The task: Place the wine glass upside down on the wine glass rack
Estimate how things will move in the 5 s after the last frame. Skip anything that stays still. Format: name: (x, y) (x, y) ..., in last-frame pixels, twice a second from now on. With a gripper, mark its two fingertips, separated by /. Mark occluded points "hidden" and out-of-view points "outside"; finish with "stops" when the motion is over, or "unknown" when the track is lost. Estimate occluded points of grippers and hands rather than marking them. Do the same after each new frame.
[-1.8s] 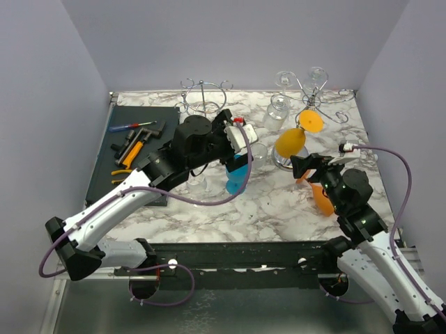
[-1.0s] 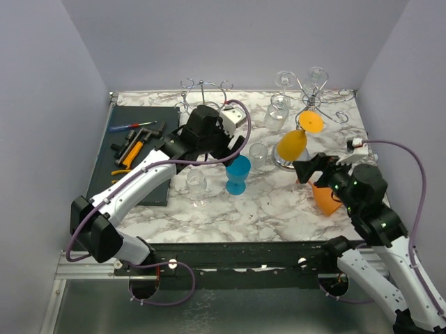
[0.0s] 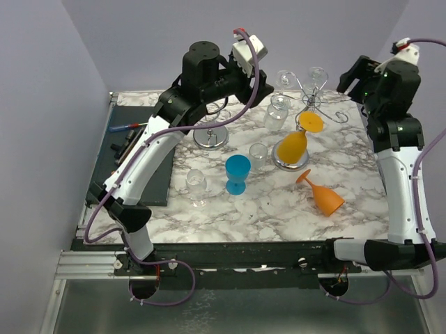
yellow wine glass: (297, 139) (297, 139) (297, 140) (297, 141) (296, 144) (295, 144) (295, 140) (292, 143) (289, 142) (285, 134) (284, 138)
clear wine glass B: (284, 87) hidden hidden hidden hidden hidden hidden hidden hidden (298, 83) (296, 83)
clear wine glass C: (314, 83) (314, 83) (315, 84) (316, 85) (319, 86) (320, 87) (322, 88) (323, 88) (327, 90) stops
robot's left gripper: (261, 72)/(273, 88) (291, 78)/(302, 95) (303, 84)/(314, 100) (315, 84)/(326, 99) (316, 87)/(323, 94) (316, 90)/(323, 98) (314, 91)/(321, 99) (315, 97)/(318, 100) (316, 99)/(317, 100) stops
robot's right gripper: (340, 76)/(362, 84) (359, 87)/(369, 96) (350, 89)/(354, 95) (350, 93)/(351, 94) (355, 97)/(355, 97) (356, 98)/(356, 98) (356, 99)/(357, 100) (355, 98)/(355, 98) (357, 105)/(357, 106) (342, 111)/(351, 121) (341, 100)/(353, 113)

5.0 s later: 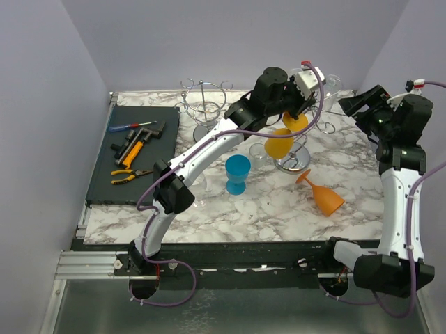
chrome wine glass rack: (305, 126) (305, 126) (305, 126) (305, 126) (308, 127) (311, 127) (311, 127) (313, 127) stops
yellow wine glass: (284, 138) (284, 138) (284, 138) (282, 139) (282, 139) (285, 134) (284, 130) (285, 123) (284, 120) (293, 113) (290, 110)
clear wine glass A: hidden hidden hidden hidden hidden hidden hidden (301, 90) (300, 88) (317, 87) (318, 85)
clear wine glass B: (296, 83) (296, 83) (296, 83) (298, 83) (304, 83) (315, 83) (316, 83) (330, 85) (331, 85) (348, 94) (348, 93)
clear wine glass C: (330, 92) (330, 92) (330, 93) (332, 95) (338, 98) (346, 103) (346, 103) (353, 111) (351, 110) (358, 123) (358, 124)
robot's left gripper: (314, 100)/(314, 101) (315, 100)/(315, 101) (315, 100)/(315, 101) (315, 101)/(315, 102) (318, 103)/(318, 104) (321, 100)/(321, 101) (319, 97)/(320, 98) (321, 98)/(322, 99) (319, 95)/(320, 96) (324, 96)/(325, 97) (323, 96)/(324, 97)
robot's right gripper: (340, 100)/(353, 113) (343, 103)/(353, 114) (342, 101)/(348, 108) (346, 105)/(346, 106) (350, 112)/(351, 113) (354, 117)/(354, 118) (352, 115)/(352, 116) (348, 124)/(348, 125) (344, 120)/(344, 121) (327, 127)/(335, 140) (331, 125)/(341, 138)

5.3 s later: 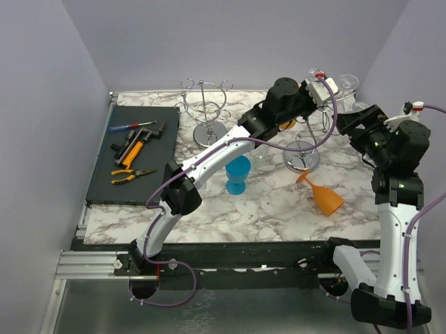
robot's left gripper: (322, 95)/(323, 96) (320, 90)/(325, 97) (308, 71)/(327, 93) (238, 77)/(264, 100) (213, 79)/(240, 97) (175, 71)/(205, 85) (163, 94)/(192, 105) (165, 95)/(193, 105) (170, 93)/(198, 105) stops
robot's right gripper: (335, 115)/(348, 128) (339, 116)/(350, 126) (338, 117)/(354, 126) (318, 106)/(337, 113) (251, 81)/(277, 78) (229, 115)/(254, 109) (241, 141)/(257, 140) (243, 149)/(254, 148) (243, 152)/(253, 152) (244, 150)/(254, 150) (245, 145)/(251, 145)

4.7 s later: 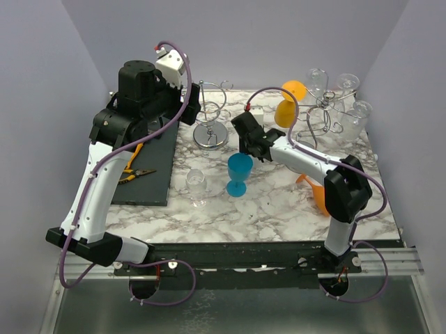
clear ribbed wine glass: hidden hidden hidden (252, 159) hidden hidden hidden (257, 121) (256, 117) (252, 121) (248, 124)
robot's left gripper: (172, 94)/(200, 106) (173, 95)/(201, 107) (174, 95)/(201, 108) (175, 95)/(202, 108) (174, 96)/(201, 109) (174, 96)/(201, 109) (176, 97)/(203, 110) (194, 115)/(214, 131) (224, 117)/(239, 133) (231, 118)/(237, 124) (230, 114)/(232, 115)
robot's right gripper: (245, 147)/(253, 147) (242, 145)/(251, 145) (238, 157)/(251, 155) (237, 146)/(250, 145) (241, 151)/(251, 150) (244, 156)/(249, 155) (249, 135)/(250, 135) (258, 110)/(259, 110) (255, 112)/(256, 112) (251, 118)/(252, 118) (244, 128)/(252, 127)

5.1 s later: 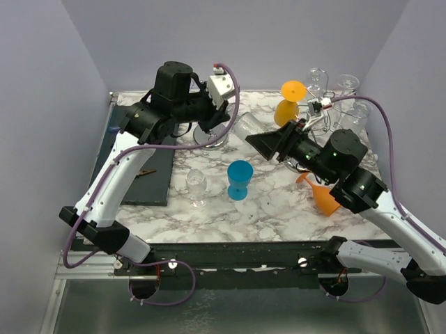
clear ribbed wine glass: (247, 125) (241, 137) (242, 141) (245, 147) (248, 151) (252, 154) (269, 152) (292, 147) (301, 140) (306, 134) (310, 127)
robot's left gripper: (229, 114)/(230, 116) (227, 127)/(227, 130) (237, 122)/(236, 125) (240, 131)/(240, 133) (243, 130)/(243, 133) (249, 137)/(248, 139) (256, 133)/(251, 150) (253, 125)/(247, 155) (247, 127)/(243, 158) stops
robot's right gripper: (248, 136)/(258, 134) (241, 152)/(258, 143) (234, 161)/(246, 143) (236, 163)/(246, 147) (238, 167)/(248, 152) (239, 168)/(248, 154) (249, 168)/(260, 155) (272, 156)/(289, 150) (283, 145)/(303, 144) (288, 138)/(307, 140) (294, 131)/(313, 136)

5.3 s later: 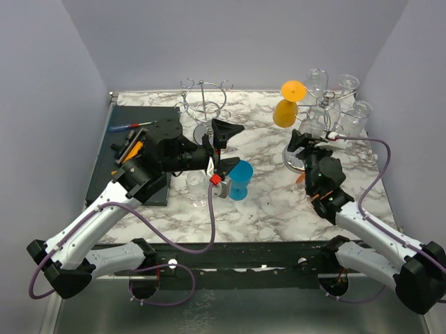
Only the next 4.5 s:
clear ribbed wine glass: (313, 124) (307, 123) (302, 120) (301, 122) (299, 124) (297, 126) (296, 125) (295, 125) (298, 127) (302, 132)
robot's right gripper: (296, 129)/(314, 134) (292, 124)/(310, 128) (288, 122)/(307, 124) (283, 123)/(303, 122) (282, 127)/(302, 124) (283, 131)/(303, 127) (283, 131)/(303, 126) (281, 130)/(301, 125) (284, 131)/(304, 127) (288, 134)/(308, 132)

